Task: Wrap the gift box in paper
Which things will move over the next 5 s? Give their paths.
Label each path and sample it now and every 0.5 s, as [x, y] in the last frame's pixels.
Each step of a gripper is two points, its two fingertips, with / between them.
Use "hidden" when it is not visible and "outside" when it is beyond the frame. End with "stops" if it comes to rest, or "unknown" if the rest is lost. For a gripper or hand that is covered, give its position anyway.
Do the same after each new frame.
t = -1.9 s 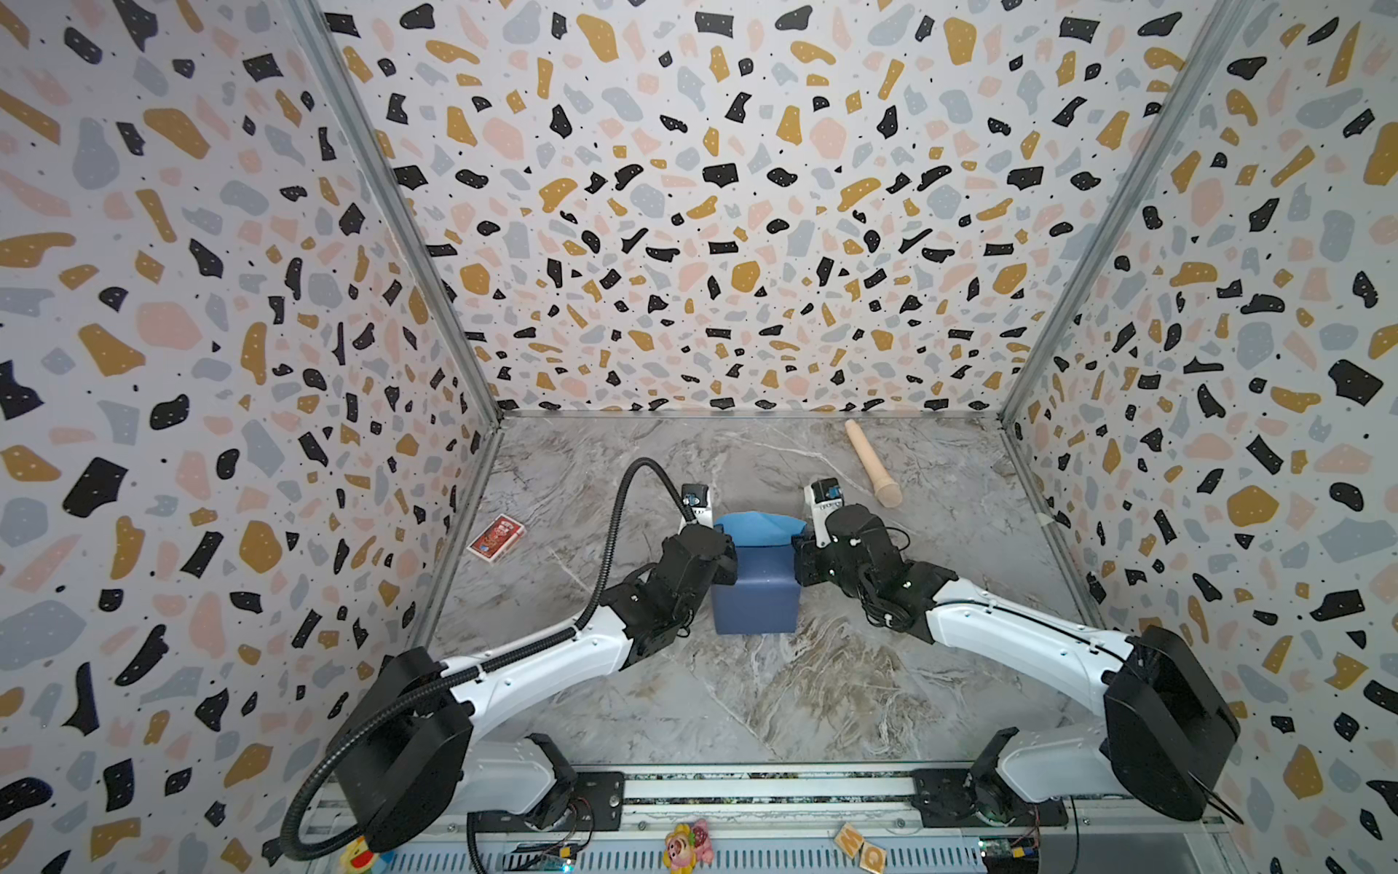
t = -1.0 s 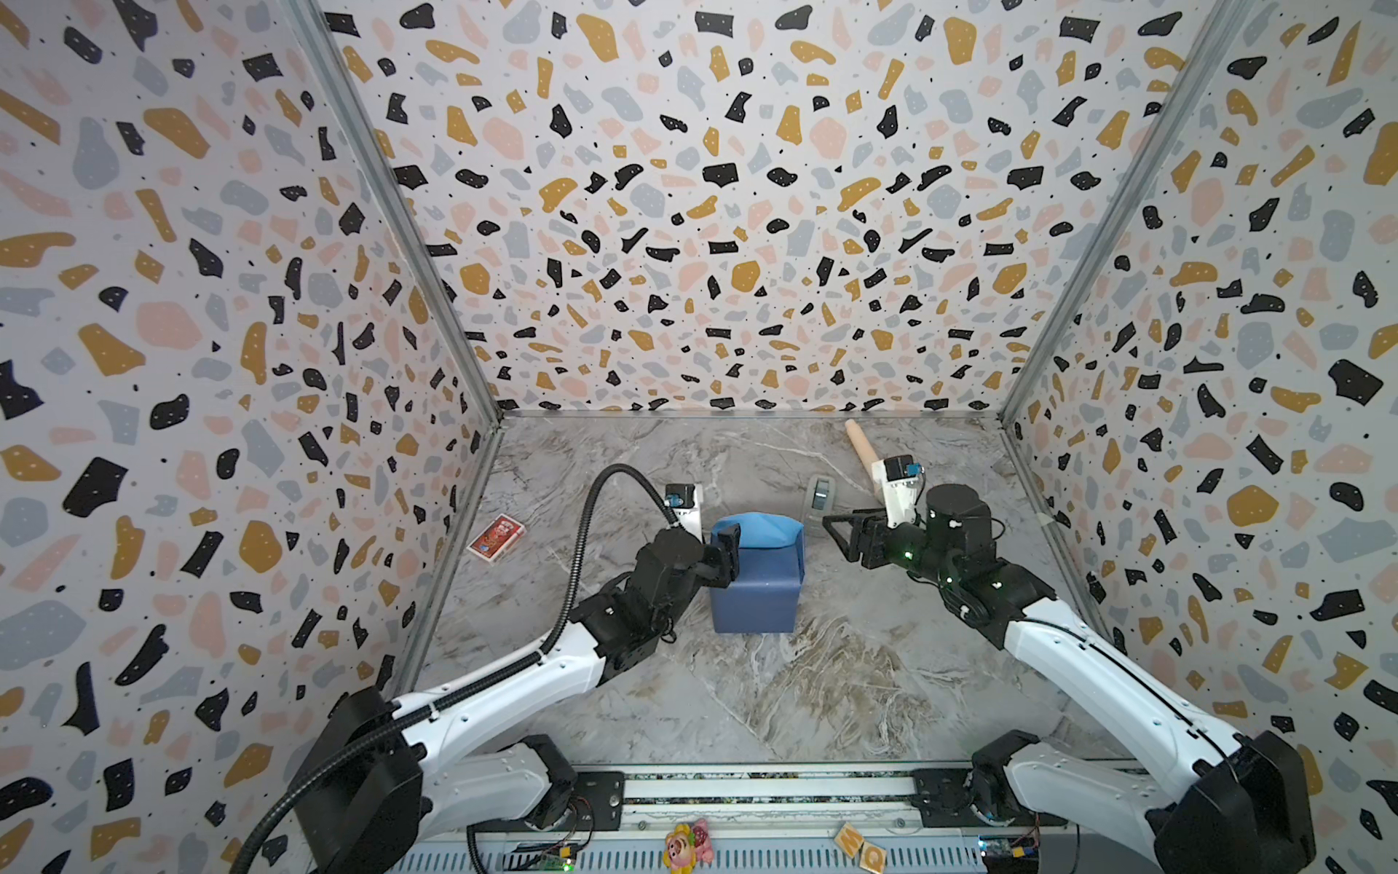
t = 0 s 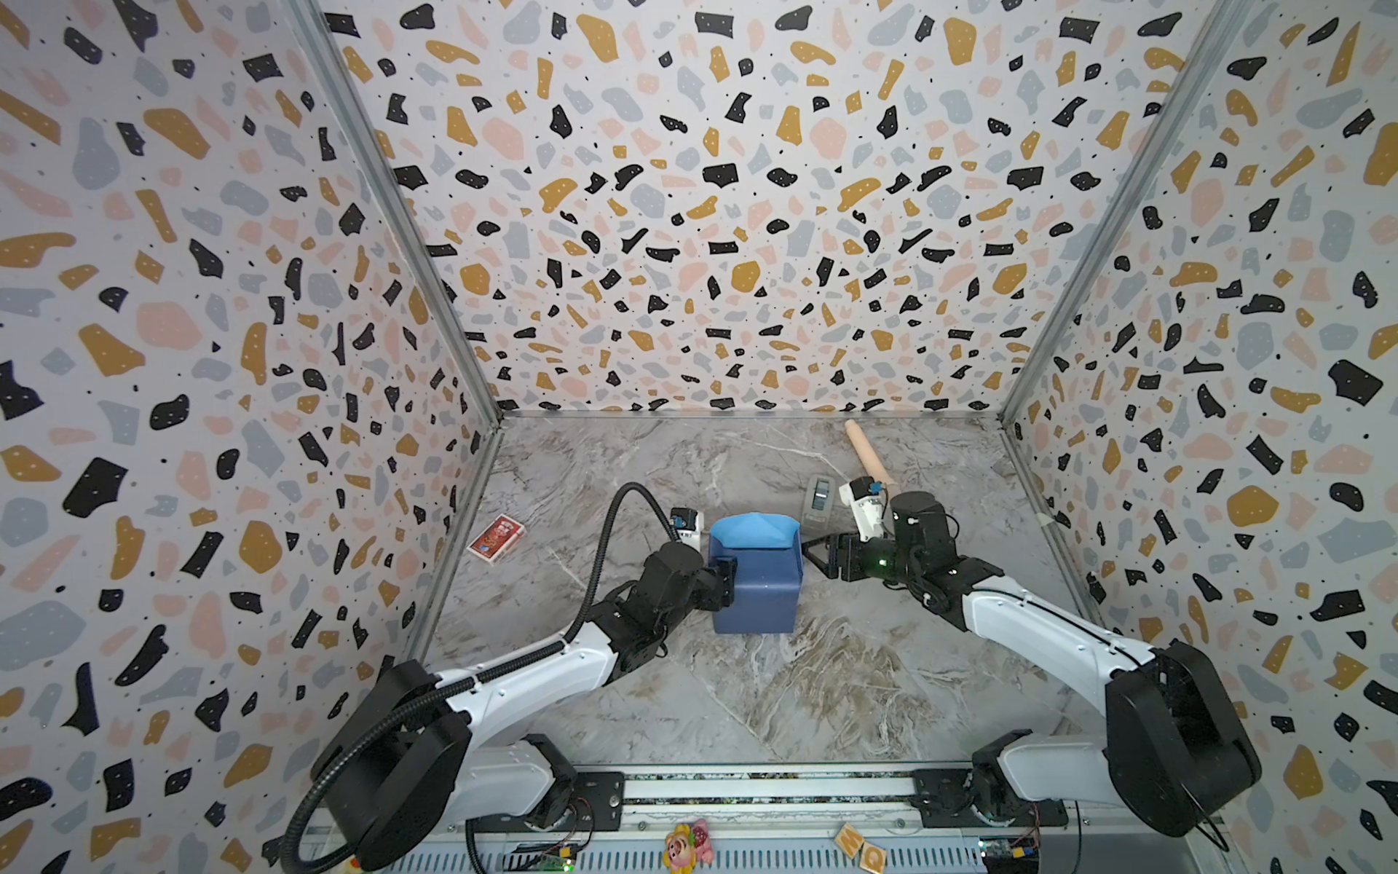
robot's left gripper: [697, 557]/[735, 560] [698, 556]/[736, 560] [698, 556]/[736, 560] [698, 555]/[736, 559] [698, 555]/[737, 559] [671, 539]/[710, 542] [679, 555]/[712, 556] [693, 553]/[727, 556] [705, 550]/[739, 557] stops
robot's right gripper: [801, 548]/[823, 545] [791, 551]/[813, 547] [785, 557]/[806, 553] [777, 555]/[797, 551] [774, 554]/[794, 550] [776, 555]/[796, 551] [777, 555]/[796, 551] [777, 555]/[796, 551] [777, 556]/[797, 551] [775, 559]/[796, 553] [758, 557]/[784, 550]

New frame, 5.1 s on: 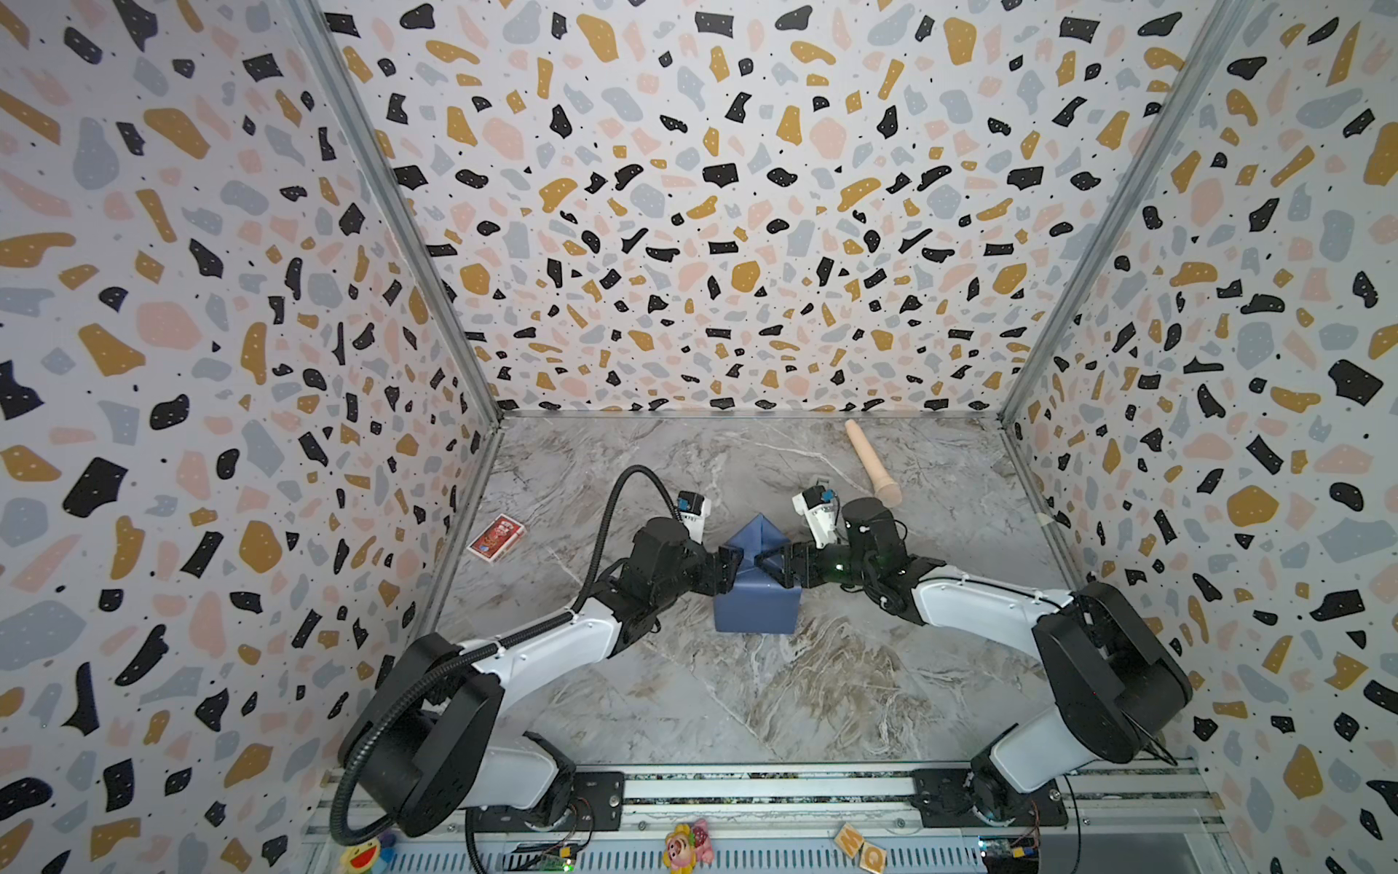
robot's left gripper: [707, 545]/[742, 553] [703, 543]/[742, 554] [706, 525]/[738, 550] [729, 533]/[740, 551] [742, 541]/[744, 545] [742, 525]/[750, 541] [746, 534]/[746, 534] [737, 525]/[743, 540] [735, 540]/[735, 540] stops

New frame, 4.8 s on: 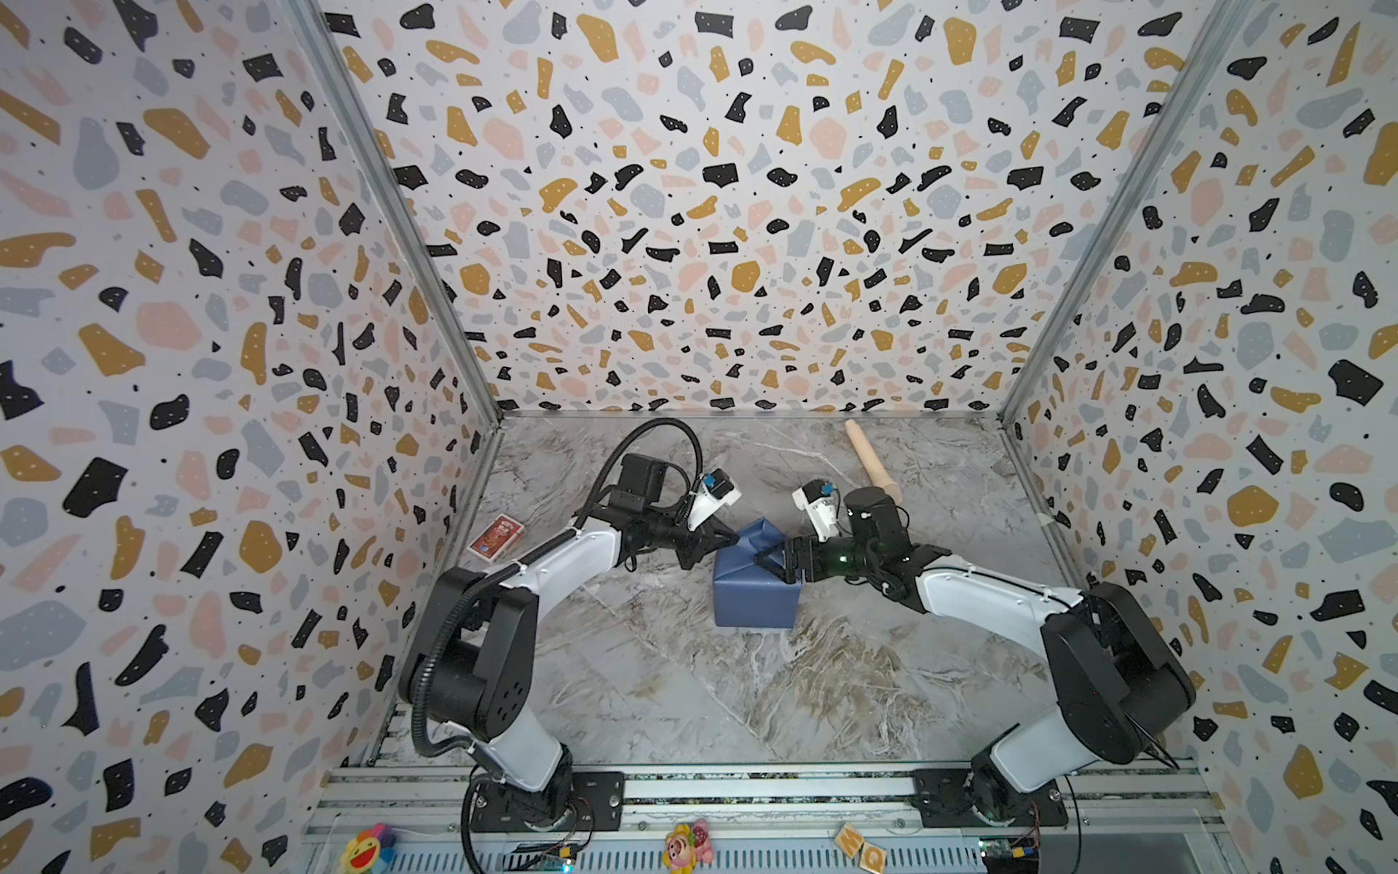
robot's left gripper: [736, 538]/[736, 538] [736, 537]/[736, 538] [736, 538]/[736, 538] [741, 534]/[746, 544] [746, 527]/[753, 544] [742, 531]/[750, 549] [742, 530]/[750, 549] [741, 526]/[753, 548] [751, 506]/[762, 534] [763, 505]/[770, 524] [766, 520]/[767, 521]
robot's right gripper: [758, 557]/[787, 551] [784, 536]/[810, 533] [783, 552]/[807, 551] [782, 553]/[806, 551] [781, 553]/[805, 551] [772, 551]/[797, 551] stops

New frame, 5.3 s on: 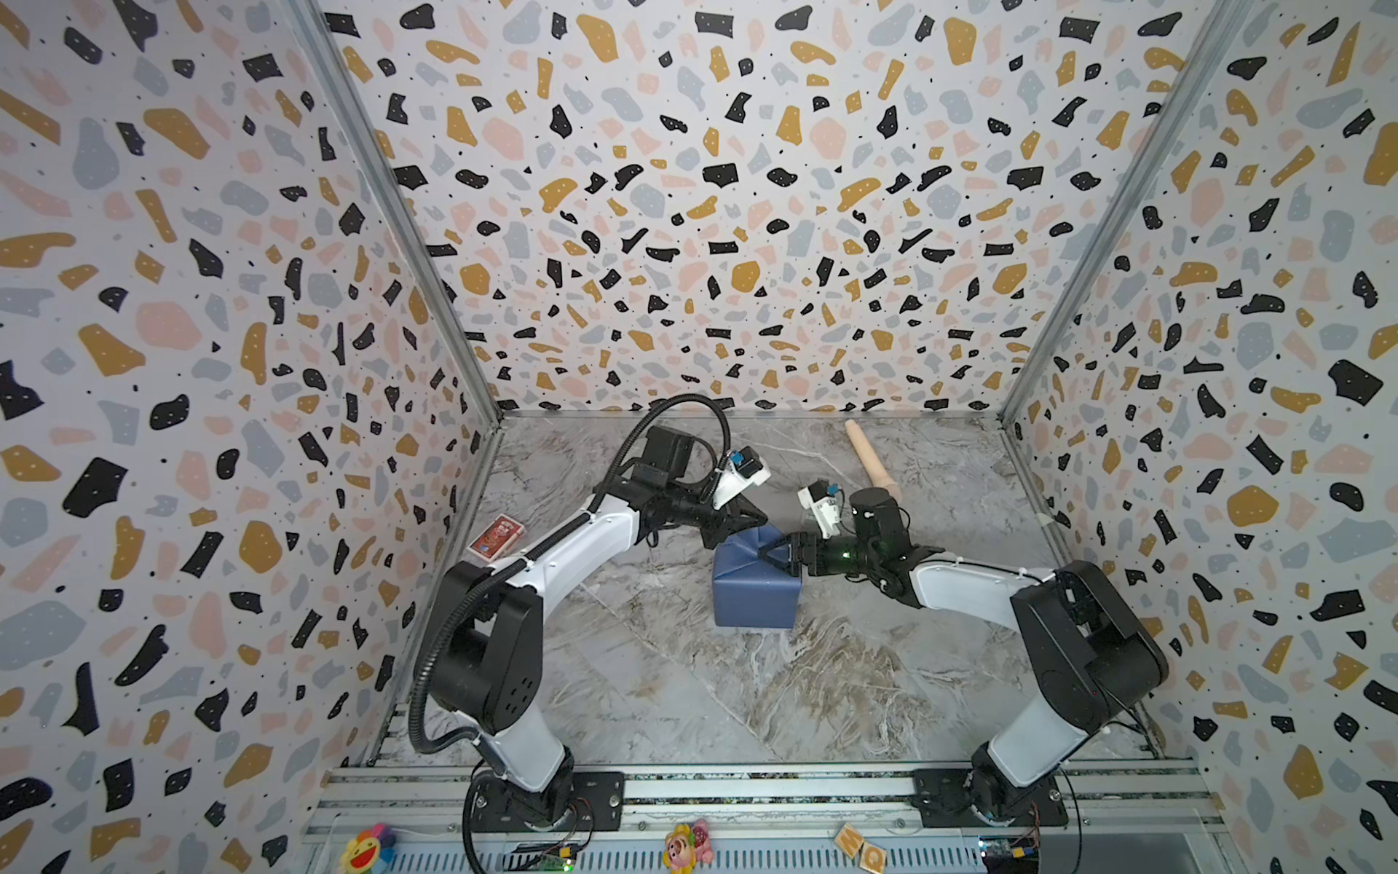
robot's left gripper: [766, 521]/[766, 521] [765, 522]/[765, 522] [765, 528]/[765, 528] [767, 546]/[767, 546] [767, 567]/[767, 567] [771, 581]/[771, 581] [774, 586]/[774, 586] [774, 586]/[774, 586] [771, 579]/[778, 593] [741, 541]/[769, 563] [721, 553]/[754, 570]
robot's right gripper: [762, 552]/[786, 551] [766, 549]/[790, 549] [780, 554]/[804, 556] [783, 559]/[807, 563] [784, 560]/[808, 565] [784, 560]/[809, 565] [795, 559]/[822, 563] [775, 551]/[801, 553] [775, 568]/[801, 570] stops

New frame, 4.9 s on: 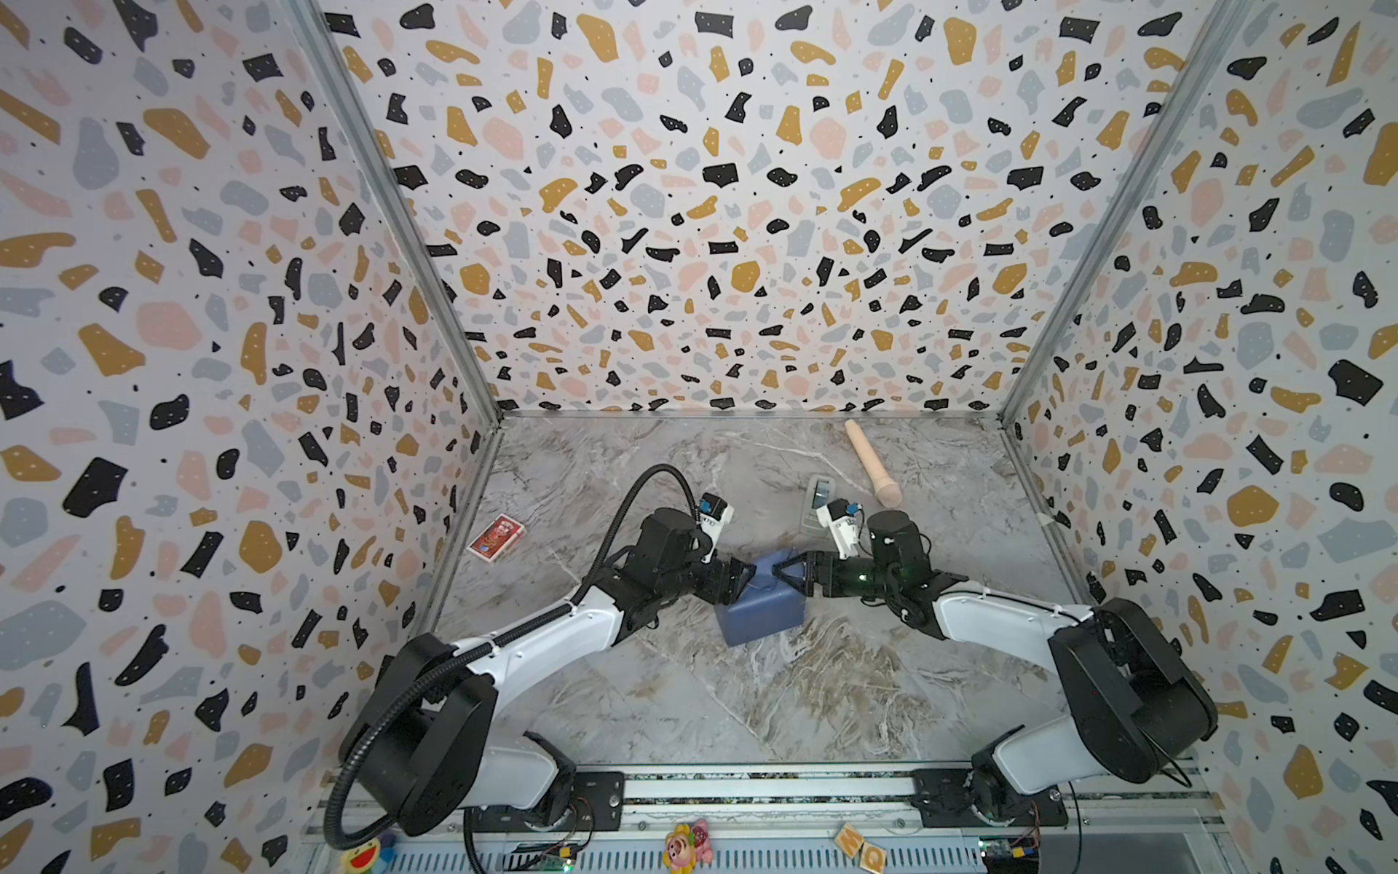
robot's right gripper: [776, 570]/[801, 570] [775, 570]/[804, 571] [767, 580]/[798, 577] [767, 590]/[797, 585] [768, 591]/[797, 586] [779, 577]/[806, 576] [823, 518]/[849, 528] [815, 505]/[833, 515] stops

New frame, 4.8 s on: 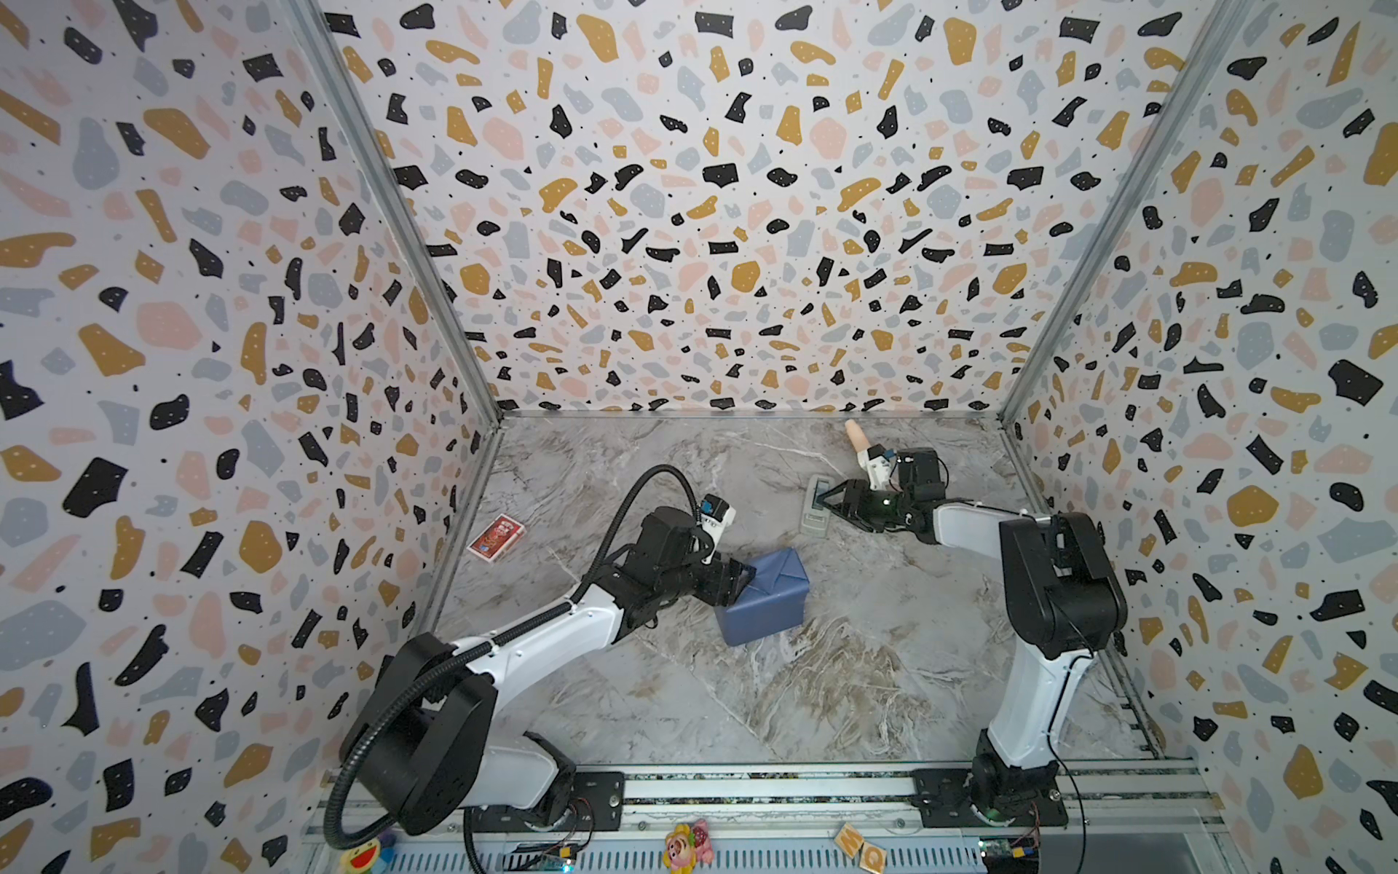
robot's right gripper: [821, 497]/[834, 505] [816, 500]/[826, 509] [815, 503]/[822, 512] [816, 504]/[819, 509] [819, 507]/[819, 507] [818, 505]/[818, 505] [819, 509]/[819, 509] [813, 525]/[813, 525] [813, 534]/[813, 534] [819, 540]/[819, 540] [840, 527]/[840, 527]

